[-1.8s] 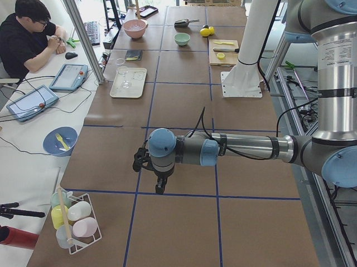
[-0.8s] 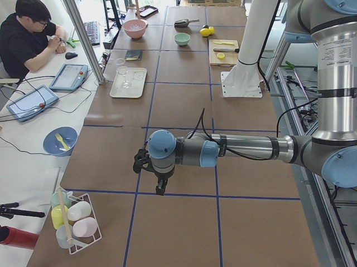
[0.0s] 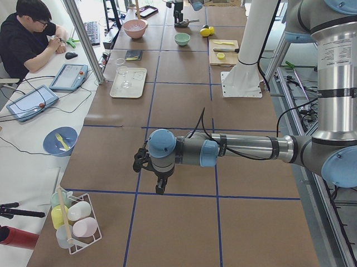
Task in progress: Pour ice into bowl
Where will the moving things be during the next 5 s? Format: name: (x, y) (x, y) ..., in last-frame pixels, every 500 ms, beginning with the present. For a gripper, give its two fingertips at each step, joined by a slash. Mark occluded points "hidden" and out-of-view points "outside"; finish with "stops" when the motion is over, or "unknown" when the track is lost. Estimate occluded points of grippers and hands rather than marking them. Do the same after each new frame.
green bowl: (182, 39) (181, 39) (180, 39) (178, 48) (176, 64) (173, 80) (173, 89) (175, 93) (177, 96) stops
robot's left gripper: (162, 190)/(168, 170) (163, 190)/(168, 170) (163, 190)/(168, 170) (163, 190)/(168, 170) (162, 190)/(168, 170) (163, 190)/(168, 170) (163, 190)/(168, 170) (163, 191)/(168, 171) (160, 188)/(166, 169) (150, 178)/(160, 161) (135, 159)/(150, 146)
robot's right gripper: (180, 27)/(176, 24) (178, 38)/(175, 35) (177, 39)/(176, 39) (174, 40)/(173, 40) (168, 56)/(168, 56) (169, 78)/(169, 78) (175, 92)/(175, 91) (174, 92)/(174, 87) (165, 69)/(164, 64) (157, 37)/(154, 32) (159, 13)/(155, 8)

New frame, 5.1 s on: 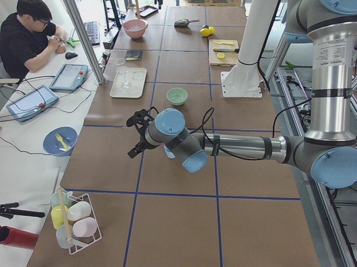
robot's left gripper: (134, 154)/(149, 142) (144, 138)/(156, 126) (158, 142)/(167, 128) (161, 145)/(167, 131) (170, 149)/(173, 135) (174, 151)/(176, 137) (176, 152)/(178, 139) (176, 154)/(178, 141) (174, 157)/(177, 144) (172, 155)/(174, 142) (167, 156)/(169, 142)
robot's right gripper: (160, 11)/(156, 6) (167, 5)/(163, 0) (172, 4)/outside stops

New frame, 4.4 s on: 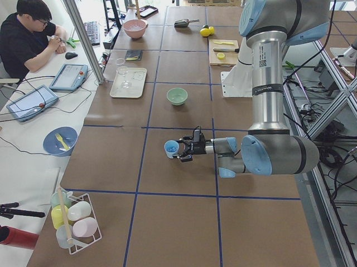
light blue cup: (171, 149) (170, 149) (169, 149) (169, 145) (169, 139) (170, 128) (171, 113) (171, 100) (170, 98) stops
ice cubes: (172, 148) (171, 148) (170, 148) (170, 145) (170, 139) hidden hidden hidden hidden hidden hidden
robot's left gripper: (173, 156)/(175, 143) (168, 155)/(170, 142) (166, 158)/(167, 145) (165, 158)/(167, 145) (165, 153)/(166, 143) (166, 126)/(169, 118) (165, 105)/(170, 99) (164, 103)/(169, 101) (164, 99)/(168, 102) (163, 95)/(166, 101) (163, 94)/(166, 102)

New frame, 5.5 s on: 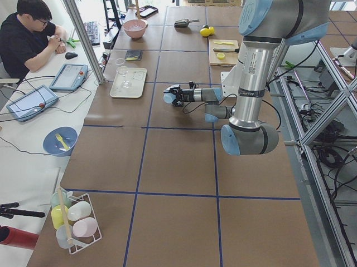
light blue cup: (170, 97) (170, 97) (171, 96) (171, 95) (172, 94) (175, 90) (181, 83) (187, 76) (192, 76) (192, 93) (191, 110)
robot's left gripper: (164, 93)/(166, 101) (165, 93)/(167, 101) (165, 92)/(167, 101) (166, 91)/(167, 100) (166, 90)/(167, 100) (168, 85)/(170, 93) (176, 84)/(179, 86) (184, 80)/(189, 73) (185, 80)/(189, 73) (184, 97)/(188, 89) (184, 118)/(191, 111)

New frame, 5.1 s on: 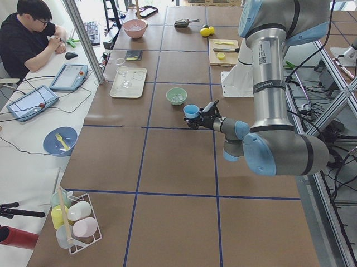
light blue cup: (191, 112) (186, 119) (177, 133) (169, 148) (168, 148) (167, 148) (166, 147) (167, 147) (167, 147) stops
robot's left gripper: (183, 120)/(191, 113) (178, 130)/(184, 121) (170, 148)/(173, 137) (165, 157)/(166, 146) (164, 157)/(165, 146) (163, 155)/(164, 145) (163, 155)/(164, 145) (164, 157)/(165, 144) (164, 155)/(165, 141) (163, 151)/(164, 138) (163, 148)/(165, 134)

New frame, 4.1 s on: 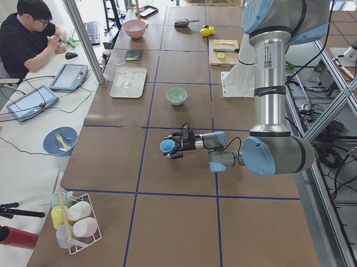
robot's left gripper: (163, 154)/(165, 140) (163, 151)/(164, 137) (162, 147)/(164, 134) (150, 144)/(155, 132) (135, 149)/(145, 138) (129, 169)/(138, 154) (137, 193)/(144, 173) (149, 195)/(154, 174) (155, 197)/(160, 176) (158, 190)/(164, 171) (158, 190)/(164, 171)
robot's right gripper: (173, 2)/outside (173, 2)/outside (173, 2)/outside (172, 2)/outside (171, 0)/outside outside (170, 9)/(167, 6) (173, 25)/(170, 23) (179, 47)/(177, 43) (179, 65)/(178, 59) (176, 84)/(176, 77)

